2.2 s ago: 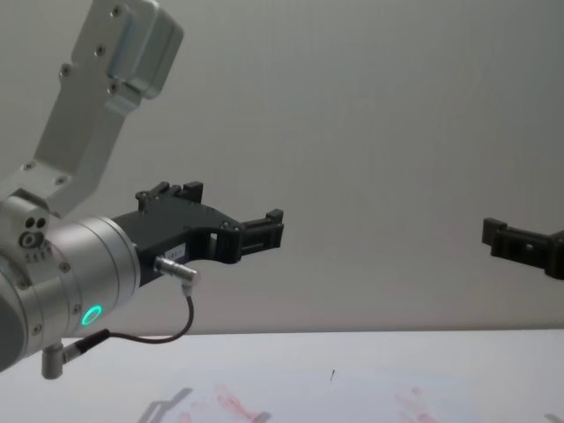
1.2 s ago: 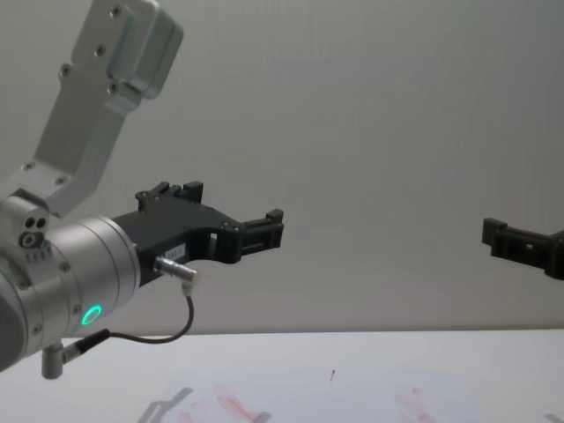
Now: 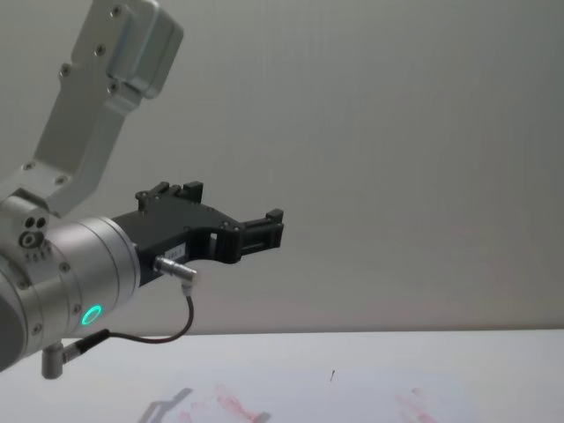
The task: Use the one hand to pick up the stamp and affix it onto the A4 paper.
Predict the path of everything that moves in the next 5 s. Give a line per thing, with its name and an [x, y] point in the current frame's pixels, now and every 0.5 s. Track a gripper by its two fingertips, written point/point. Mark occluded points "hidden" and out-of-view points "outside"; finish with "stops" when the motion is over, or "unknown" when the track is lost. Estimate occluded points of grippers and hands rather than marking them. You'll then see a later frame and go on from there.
right gripper: outside outside outside outside outside outside outside outside outside [439, 367]/[462, 351] [442, 384]/[466, 372]

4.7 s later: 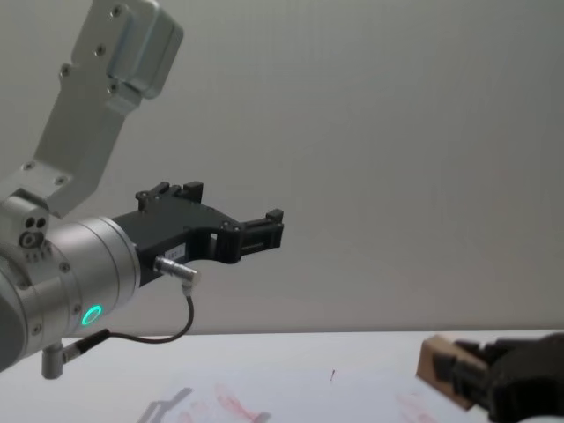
wooden stamp: [451, 372] hidden hidden hidden [443, 366] [509, 325] hidden hidden hidden hidden hidden
white paper with red smudges: [321, 402] [321, 402] [322, 403] [326, 398] stops
right gripper: [439, 367]/[462, 351] [444, 395]/[469, 387] [449, 421]/[476, 421] [441, 395]/[467, 391] [433, 366]/[458, 358] [501, 319]/[518, 309] outside outside outside outside outside

